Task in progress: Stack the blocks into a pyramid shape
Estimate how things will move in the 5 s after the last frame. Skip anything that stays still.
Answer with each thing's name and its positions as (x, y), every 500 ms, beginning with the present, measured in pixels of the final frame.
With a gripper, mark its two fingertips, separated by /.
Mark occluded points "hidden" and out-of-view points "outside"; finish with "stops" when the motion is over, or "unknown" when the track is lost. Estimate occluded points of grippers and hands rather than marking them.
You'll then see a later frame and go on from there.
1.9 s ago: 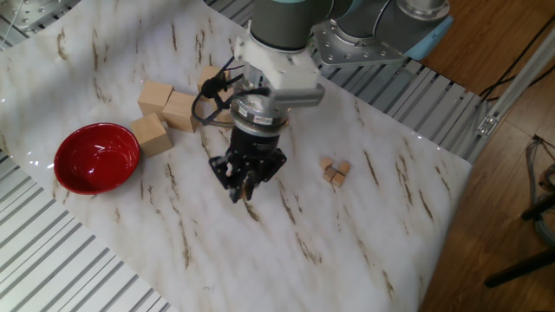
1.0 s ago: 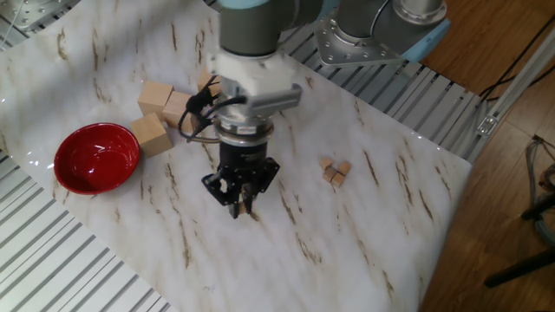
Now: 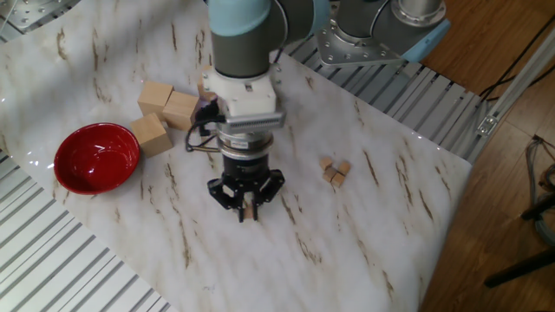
gripper: (250, 218)/(249, 218) (249, 218)/(248, 218) (246, 216)/(238, 216) (258, 220)/(233, 220) (255, 221)/(233, 222) (250, 215)/(228, 218) (254, 226)/(232, 226) (244, 221)/(224, 217) (251, 214)/(233, 208) stops

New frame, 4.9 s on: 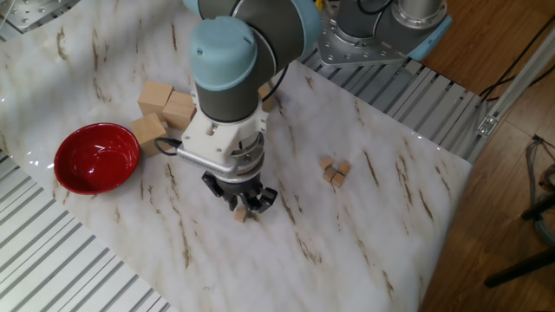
gripper: (253, 215)/(236, 208) (254, 216)/(237, 209) (251, 217)/(234, 210) (251, 214)/(234, 208) (248, 218)/(231, 212) (248, 225)/(231, 219) (248, 223)/(233, 217) (252, 221)/(237, 215) (248, 217)/(241, 214) (242, 214)/(242, 214) (245, 209)/(244, 208)

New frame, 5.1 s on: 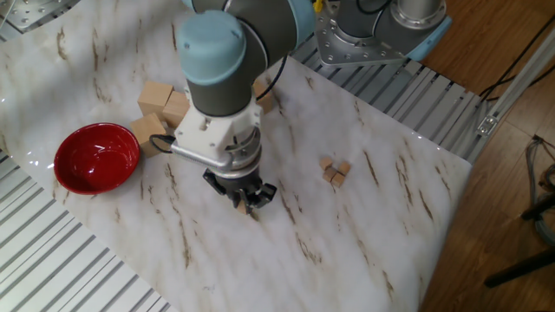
small wooden cube: (243, 207) (251, 205) (251, 199) (235, 191) (225, 174) (231, 173) (236, 172) (239, 172) stops
gripper: (246, 208)/(246, 208) (252, 207)/(252, 207) (255, 199)/(254, 199) (239, 192)/(238, 192) (223, 176)/(223, 176) (228, 172)/(228, 173) (235, 171)/(235, 171) (240, 172)/(239, 173) stops

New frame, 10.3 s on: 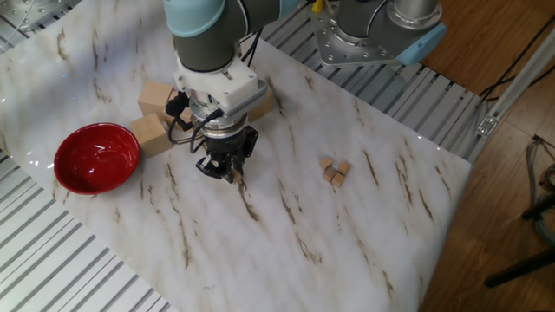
gripper: (237, 177)/(236, 177) (236, 177)/(235, 177) (242, 176)/(234, 182) (243, 177)/(233, 186) (242, 178)/(231, 187) (245, 178)/(233, 188) (247, 180)/(236, 190) (245, 181)/(237, 189) (240, 181)/(235, 185) (244, 181)/(234, 188) (247, 182)/(235, 191)

